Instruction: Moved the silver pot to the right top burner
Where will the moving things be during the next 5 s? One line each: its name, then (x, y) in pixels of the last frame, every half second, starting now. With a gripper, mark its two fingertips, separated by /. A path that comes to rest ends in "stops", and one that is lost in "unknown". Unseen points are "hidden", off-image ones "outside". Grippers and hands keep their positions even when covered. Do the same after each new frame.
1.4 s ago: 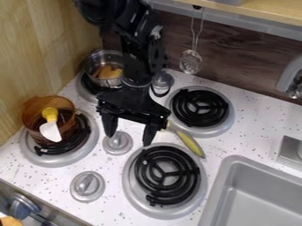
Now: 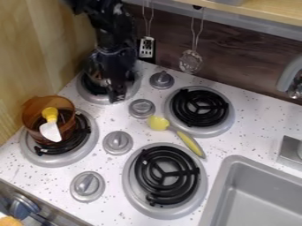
silver pot with food: (107, 69) (107, 69) (107, 69) (107, 69) (107, 70) (104, 72) (98, 81) (113, 92) (138, 90) (171, 100) (193, 105)
black robot gripper: (115, 77)/(114, 101) (107, 73)/(103, 96) (103, 71)/(96, 92) (103, 74)/(97, 93) (102, 81)/(98, 92) (101, 87)/(99, 93) (101, 96)/(100, 103) (121, 108)/(122, 115) (145, 107)/(149, 113) (182, 118)/(186, 124) (202, 122)/(207, 129)

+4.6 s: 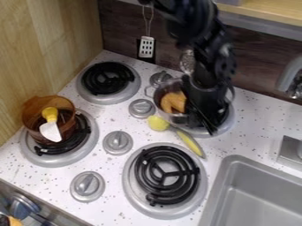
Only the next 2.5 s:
silver pot with food: (177, 101) (195, 104) (196, 101) stops
black robot gripper: (189, 120)/(193, 126) (203, 121)/(208, 129) (204, 117)/(208, 125) (196, 111)/(207, 125) (187, 104)/(208, 127) (176, 104)/(198, 128)

